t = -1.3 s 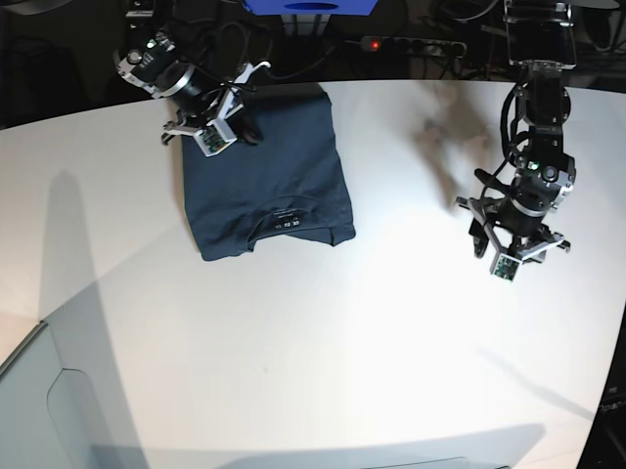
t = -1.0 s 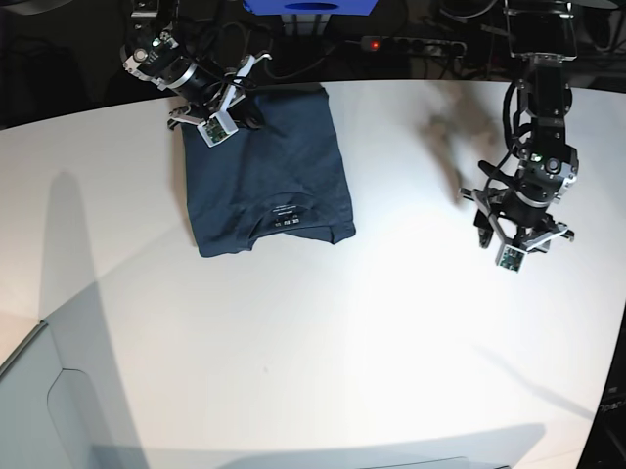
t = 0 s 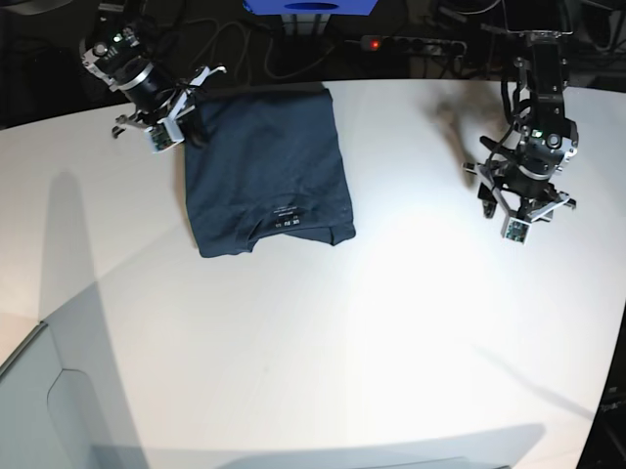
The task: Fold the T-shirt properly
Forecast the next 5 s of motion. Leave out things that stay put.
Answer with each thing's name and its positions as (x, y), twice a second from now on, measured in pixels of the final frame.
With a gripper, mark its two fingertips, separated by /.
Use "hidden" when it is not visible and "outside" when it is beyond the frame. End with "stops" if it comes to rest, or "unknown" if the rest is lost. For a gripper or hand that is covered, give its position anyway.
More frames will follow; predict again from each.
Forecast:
robot's left gripper: (526, 235)/(501, 229) (523, 225)/(499, 218) (521, 212)/(496, 205) (532, 192)/(507, 188) (538, 168)/(515, 167) (523, 147)/(523, 147) (519, 138)/(519, 138) (518, 137)/(518, 137) (518, 136)/(518, 136) (522, 108)/(522, 108) (509, 28)/(509, 28)
robot's right gripper: (193, 154)/(192, 155) (283, 120)/(282, 121) (292, 119)/(291, 120) (297, 114)/(296, 114) (292, 135)/(291, 137) (192, 155)/(191, 156) (185, 147)/(184, 147) (223, 128)/(222, 129) (201, 135)/(200, 136) (204, 111)/(202, 112) (155, 43)/(154, 44)

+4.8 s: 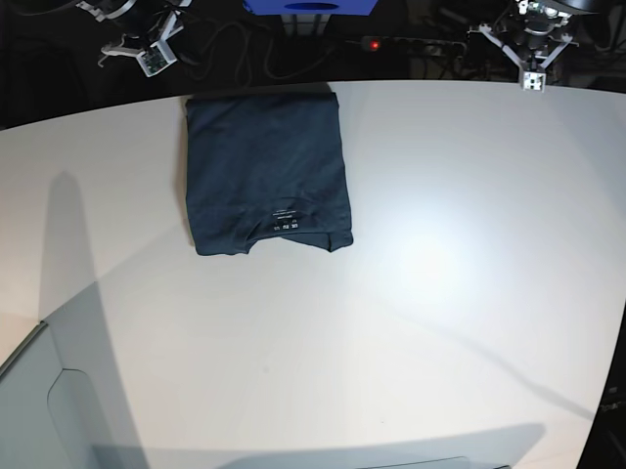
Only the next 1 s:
robot's left gripper: (525, 64)/(525, 64) (486, 9)/(486, 9) (432, 3)/(431, 3)
robot's right gripper: (181, 71)/(180, 72) (164, 22)/(163, 22) (203, 14)/(202, 15)

